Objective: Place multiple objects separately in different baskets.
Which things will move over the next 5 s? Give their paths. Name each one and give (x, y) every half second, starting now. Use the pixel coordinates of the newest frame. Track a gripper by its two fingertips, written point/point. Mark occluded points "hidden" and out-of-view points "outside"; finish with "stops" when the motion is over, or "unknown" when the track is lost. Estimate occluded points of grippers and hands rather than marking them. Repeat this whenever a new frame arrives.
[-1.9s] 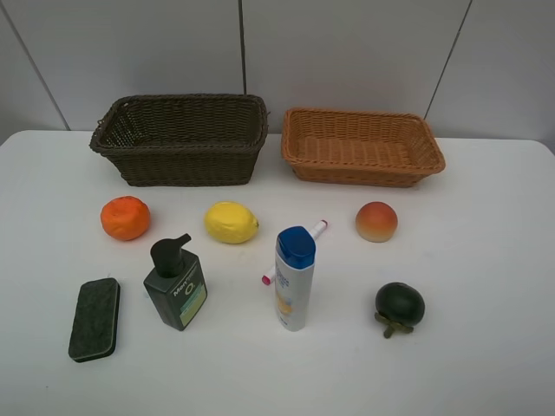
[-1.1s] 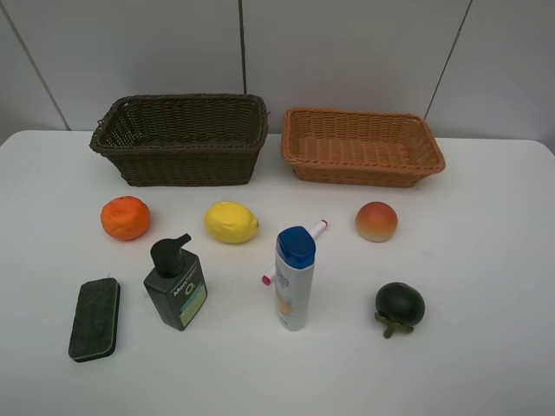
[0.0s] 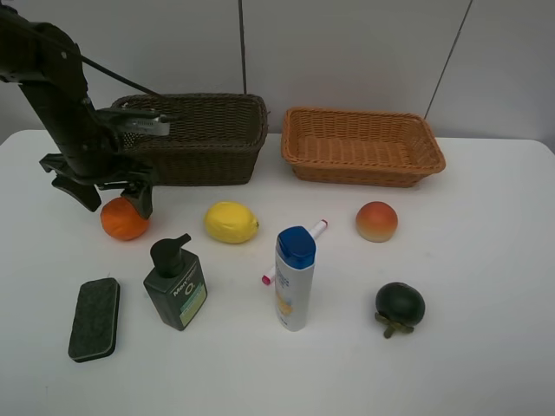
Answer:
orange tangerine: (125, 218) (124, 219) (124, 220) (125, 220) (209, 186) (292, 152) (323, 142) stops
left gripper: (94, 211)/(146, 218) (98, 220)/(150, 228) (103, 229)/(154, 239) (105, 228)/(152, 238) (191, 182)/(232, 189) (276, 135)/(313, 141) (301, 105)/(346, 112) (262, 89)/(319, 93) (139, 165)/(203, 182) (125, 215)/(179, 231) (135, 257)/(177, 267)

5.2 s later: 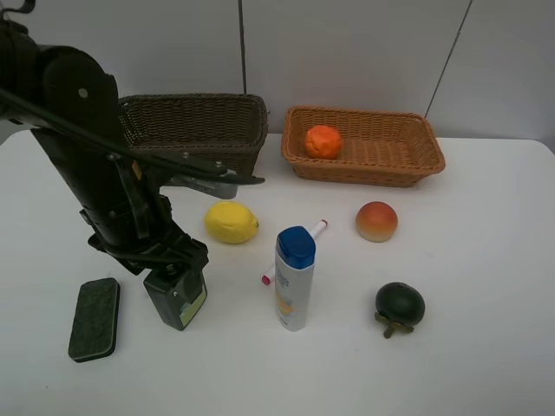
dark pump bottle: (175, 283) (175, 214) (176, 146) (176, 78) (162, 104) (172, 111) (182, 118) (186, 120) stops
left gripper: (139, 274)/(176, 282) (143, 207)/(177, 214) (147, 140)/(179, 147) (151, 74)/(180, 79) (143, 101)/(169, 107) (146, 111)/(181, 121) (150, 120)/(194, 135) (167, 159)/(213, 180) (122, 227)/(183, 248) (47, 312)/(125, 327) (43, 305)/(122, 297)

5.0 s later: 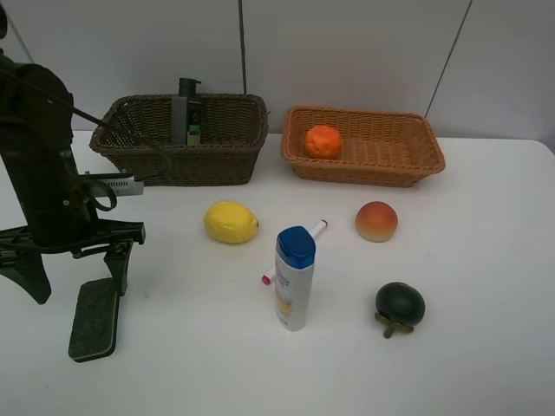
black and blue board eraser: (95, 319) (95, 319) (95, 319) (100, 317) (140, 128) (180, 102) (210, 129) (227, 145) (227, 145) hidden hidden
left gripper: (42, 303)/(121, 296) (58, 319)/(131, 311) (68, 325)/(138, 316) (77, 322)/(124, 320) (119, 129)/(157, 124) (150, 78)/(191, 75) (161, 70)/(211, 70) (190, 94)/(234, 100) (241, 158)/(260, 176) (240, 192)/(253, 214) (238, 206)/(248, 230)

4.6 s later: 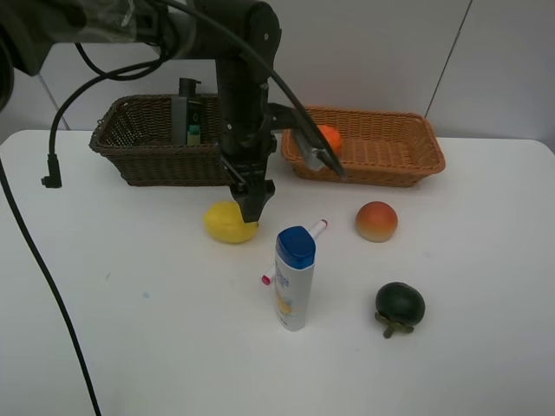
yellow lemon: (231, 222) (230, 223) (229, 224) (233, 215) (263, 167) (337, 88) (347, 110) (358, 132) (359, 140) stops
left gripper: (239, 199)/(251, 222) (237, 208)/(246, 233) (235, 218)/(241, 244) (237, 214)/(244, 239) (266, 166)/(279, 186) (339, 87)/(358, 94) (325, 100)/(355, 109) (310, 113)/(352, 123) (236, 101)/(287, 109) (81, 127)/(150, 136) outside

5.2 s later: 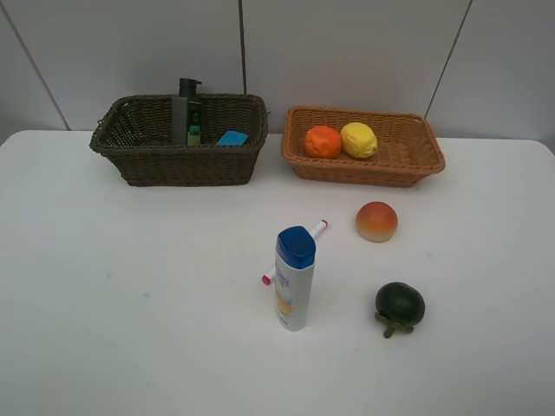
dark mangosteen: (400, 308) (400, 308) (400, 308) (400, 308) (400, 308) (400, 308) (400, 308) (400, 308) (400, 308) (405, 306) (412, 252)
right gripper: outside outside outside outside outside outside (450, 252)/(520, 262) (388, 291)/(456, 292) (370, 309)/(435, 307) (375, 315)/(432, 311) (383, 262)/(430, 258)

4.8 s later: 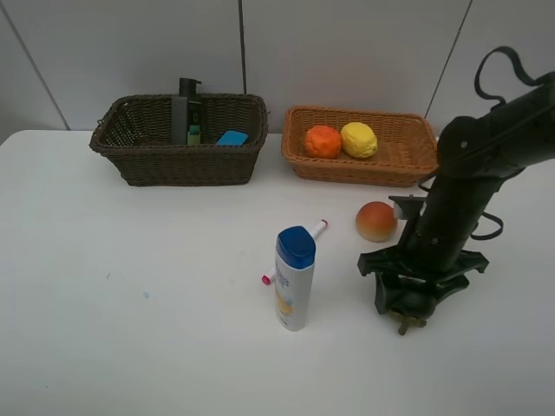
dark mangosteen: (411, 302) (415, 150) (412, 150) (410, 149) (408, 149) hidden hidden hidden hidden (408, 149) (409, 150)
red-yellow peach: (376, 222) (376, 222) (376, 222) (376, 222) (376, 222) (376, 222) (376, 222) (378, 222) (385, 225) (402, 150) (395, 128)
right gripper: (381, 313)/(429, 309) (388, 159)/(432, 155) (383, 142)/(431, 142) (378, 125)/(429, 128) (376, 110)/(432, 118) (354, 209)/(412, 205) (354, 224)/(407, 213) (351, 235)/(401, 223) (363, 238)/(403, 224) (381, 157)/(419, 150) (378, 119)/(423, 116)

